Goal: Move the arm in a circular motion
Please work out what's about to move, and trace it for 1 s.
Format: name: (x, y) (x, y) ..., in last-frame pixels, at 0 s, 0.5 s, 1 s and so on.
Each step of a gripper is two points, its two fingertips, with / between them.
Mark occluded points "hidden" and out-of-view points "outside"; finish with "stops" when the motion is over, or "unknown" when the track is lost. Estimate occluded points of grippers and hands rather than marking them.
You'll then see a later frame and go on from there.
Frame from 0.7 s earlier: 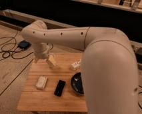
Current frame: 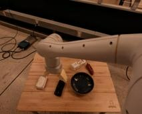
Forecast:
robot's right gripper: (63, 82)/(44, 78) (79, 81)/(63, 74) (81, 77)/(66, 69)

